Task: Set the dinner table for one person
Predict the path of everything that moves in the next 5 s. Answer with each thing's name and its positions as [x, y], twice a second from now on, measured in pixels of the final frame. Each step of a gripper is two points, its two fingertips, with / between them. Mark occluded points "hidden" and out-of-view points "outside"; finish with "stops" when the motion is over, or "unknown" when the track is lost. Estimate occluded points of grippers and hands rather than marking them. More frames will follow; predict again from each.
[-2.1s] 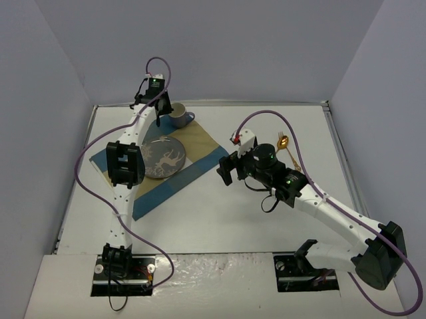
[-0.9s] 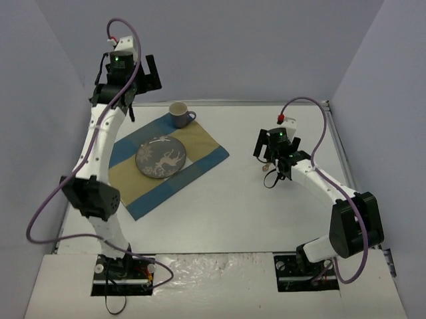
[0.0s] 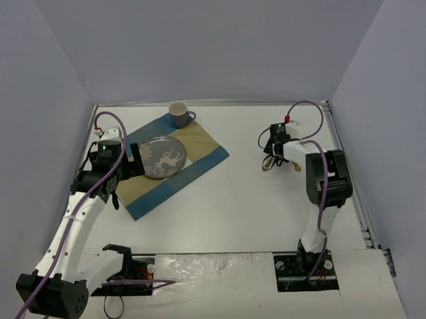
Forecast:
gold spoon: [277, 152] [277, 152] [268, 152] [220, 134] [202, 139] [201, 144] stops
robot's right gripper: [272, 152]/[282, 157] [278, 152]/[279, 153] [265, 152]/[265, 152] [220, 132]/[220, 132] [200, 137]/[200, 137] [199, 143]/[199, 143] [201, 144]/[201, 144] [200, 144]/[200, 144] [198, 145]/[201, 143] [212, 135]/[220, 131] [276, 150]/[285, 150]

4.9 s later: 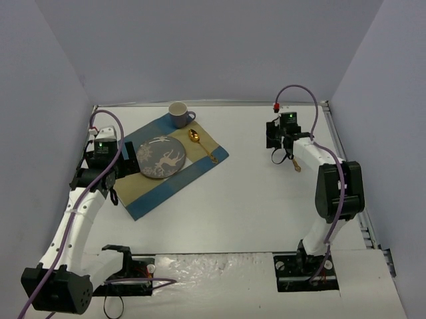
gold fork: [290, 151] [290, 151] [290, 151] [281, 152] [228, 147] [162, 160] [146, 175] [136, 184] [136, 186] stops
robot's left gripper: [108, 172]/[133, 165] [108, 172]/[133, 165] [108, 172]/[133, 165] [109, 172]/[134, 165] [100, 173]/[127, 165] [83, 182]/[112, 172] [78, 191]/[107, 179] [82, 194]/[110, 183] stops
robot's right gripper: [268, 143]/[278, 142] [283, 153]/[291, 154] [286, 151]/[291, 151] [281, 151]/[281, 151] [230, 146]/[230, 146] [157, 160]/[157, 160] [138, 183]/[138, 183] [134, 184]/[134, 184] [133, 188]/[133, 188] stops

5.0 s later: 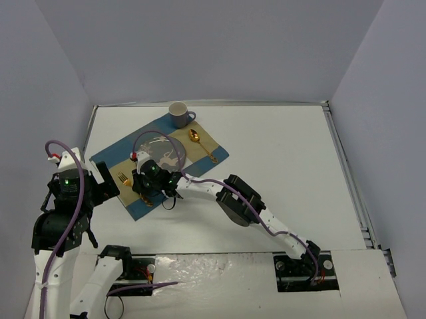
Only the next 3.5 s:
robot's left gripper: [83, 194]/[111, 183] [83, 194]/[111, 183] [84, 194]/[112, 183] [82, 190]/[110, 179] [80, 189]/[109, 179] [73, 193]/[103, 181] [66, 200]/[95, 187] [71, 200]/[99, 187]
robot's right gripper: [132, 189]/[132, 189] [131, 188]/[131, 188] [129, 188]/[133, 186] [137, 175]/[148, 167] [222, 133]/[241, 130] [290, 142]/[318, 147] [296, 150]/[324, 156] [299, 151]/[327, 157]

